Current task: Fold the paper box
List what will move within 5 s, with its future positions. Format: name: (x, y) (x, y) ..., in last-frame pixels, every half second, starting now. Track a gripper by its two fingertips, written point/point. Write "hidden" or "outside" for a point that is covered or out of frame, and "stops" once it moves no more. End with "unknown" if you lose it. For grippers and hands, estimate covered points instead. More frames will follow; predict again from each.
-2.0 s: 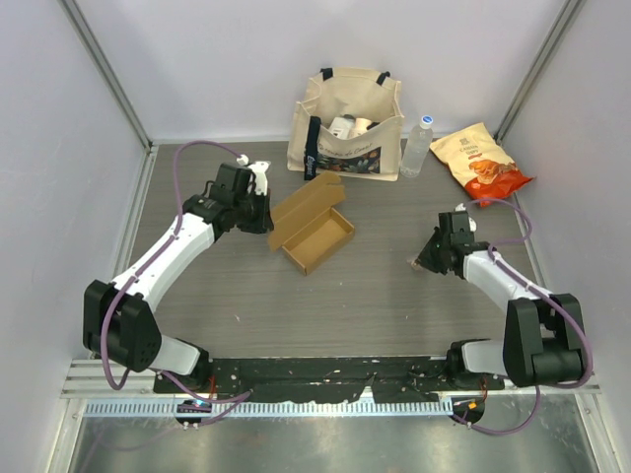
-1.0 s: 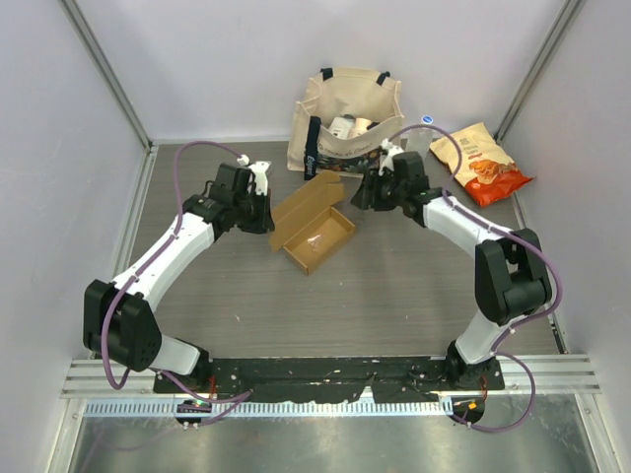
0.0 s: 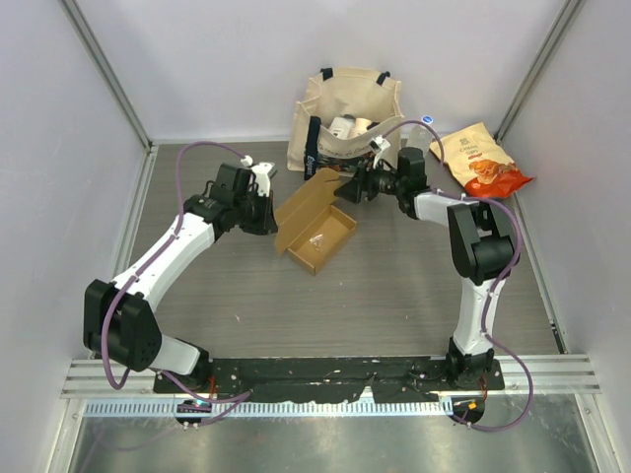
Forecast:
brown cardboard box: (315, 222) (315, 224) (319, 223) (329, 210) (328, 217) (324, 225) (323, 227) (324, 224) (330, 228) (336, 232) (340, 236)
robot's left gripper: (277, 229)/(277, 229) (277, 229)/(277, 229) (273, 227)/(281, 229) (256, 222)/(278, 225) (269, 204)/(292, 202) (278, 192)/(293, 192) (284, 205)/(293, 206) (290, 208)/(290, 208) (296, 203)/(297, 203) (303, 214)/(304, 214) (304, 221)/(304, 221)
robot's right gripper: (334, 194)/(345, 186) (330, 189)/(336, 183) (346, 198)/(346, 198) (369, 208)/(369, 207) (367, 213)/(368, 213) (364, 218)/(364, 218) (364, 217)/(364, 217) (358, 213)/(359, 213) (363, 205)/(363, 205) (372, 217)/(373, 217) (372, 224)/(373, 224)

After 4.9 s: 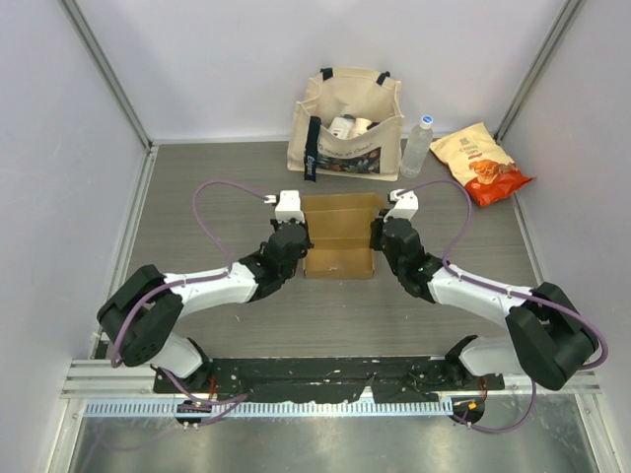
brown cardboard box: (340, 236) (339, 243) (338, 251) (337, 258) (337, 259) (335, 259) (333, 259) (330, 266) stops
robot's left gripper: (304, 220)/(304, 220) (305, 231)/(306, 231) (302, 240)/(302, 240) (302, 242)/(303, 242) (292, 250)/(305, 251) (274, 261)/(298, 264) (300, 223)/(318, 222) (306, 254)/(321, 253) (300, 247)/(320, 247) (275, 253)/(299, 251) (268, 267)/(292, 258)
robot's right gripper: (372, 224)/(374, 224) (369, 237)/(374, 237) (372, 242)/(388, 242) (362, 225)/(382, 226) (355, 241)/(373, 242) (354, 247)/(370, 247) (354, 252)/(371, 251) (355, 256)/(372, 255) (362, 272)/(377, 271) (369, 263)/(378, 264) (366, 254)/(372, 255)

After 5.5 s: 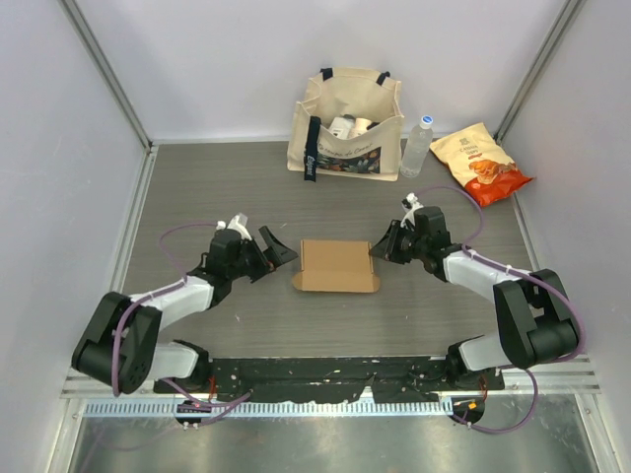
brown cardboard box: (336, 266) (337, 263) (337, 262) (338, 260) (328, 258) (316, 263) (315, 274) (320, 275) (325, 275) stops
robot's left gripper: (275, 267)/(295, 254) (292, 255)/(307, 241) (298, 261)/(314, 247) (311, 261)/(322, 251) (304, 261)/(313, 251) (288, 272)/(296, 257) (286, 286)/(293, 269) (284, 292)/(294, 268) (263, 281)/(279, 257) (240, 266)/(258, 255) (264, 282)/(286, 280)
robot's right gripper: (371, 252)/(373, 253) (374, 251)/(376, 252) (374, 251)/(376, 252) (375, 251)/(377, 252) (355, 256)/(376, 253) (310, 290)/(329, 265) (313, 298)/(326, 270) (317, 288)/(326, 269) (322, 290)/(332, 271) (326, 287)/(338, 268) (324, 280)/(334, 263)

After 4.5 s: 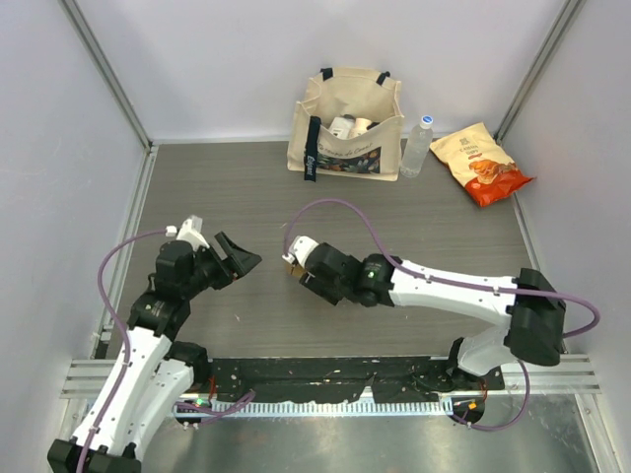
robot's left gripper: (241, 267)/(259, 256) (265, 282)/(286, 279) (264, 249)/(288, 244) (276, 243)/(293, 243) (279, 255)/(292, 259) (283, 253)/(295, 256) (293, 252)/(294, 253) (295, 256)/(295, 256) (291, 261)/(292, 261) stops
robot's right gripper: (327, 287)/(338, 268) (324, 280)/(335, 263) (330, 286)/(344, 265) (329, 288)/(343, 267) (330, 287)/(343, 267) (330, 287)/(343, 267) (330, 286)/(342, 267) (331, 286)/(343, 267) (331, 285)/(344, 265) (334, 271)/(358, 254) (355, 275)/(374, 267)

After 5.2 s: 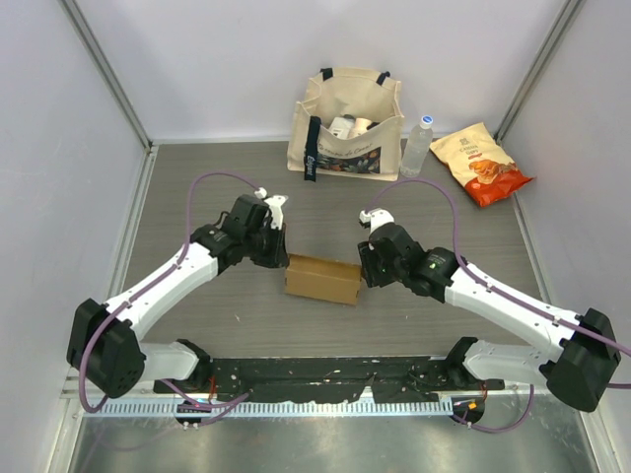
robot's right gripper: (364, 274)/(374, 270) (364, 271)/(364, 271) (360, 270)/(360, 270) (362, 269)/(372, 267) (358, 261)/(362, 259) (354, 262)/(354, 262) (353, 265)/(353, 265) (354, 263)/(355, 263) (351, 272)/(360, 270) (358, 252)/(384, 255) (347, 250)/(363, 262)

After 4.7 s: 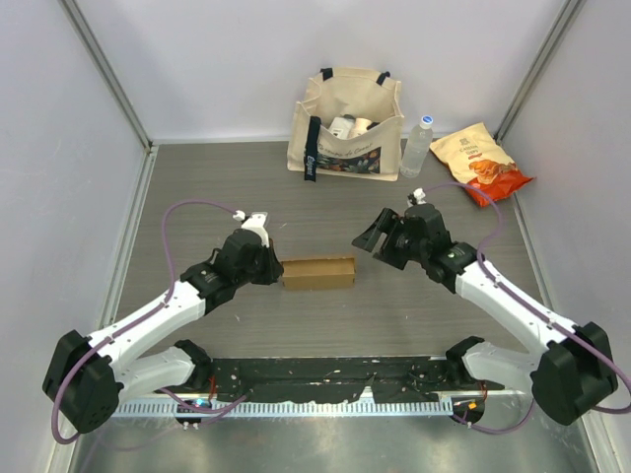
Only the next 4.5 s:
robot's left gripper: (282, 269)/(283, 269) (282, 269)/(283, 269) (271, 271)/(292, 271) (266, 262)/(287, 252) (279, 263)/(288, 257) (282, 268)/(284, 266) (270, 274)/(283, 267) (280, 277)/(286, 273) (280, 272)/(284, 271) (272, 277)/(285, 271)
robot's right gripper: (354, 243)/(373, 255) (347, 257)/(358, 266) (347, 258)/(355, 265) (347, 258)/(356, 264) (348, 259)/(356, 265) (349, 260)/(357, 265) (349, 265)/(361, 268) (349, 267)/(358, 269) (351, 265)/(355, 266) (350, 271)/(357, 272)

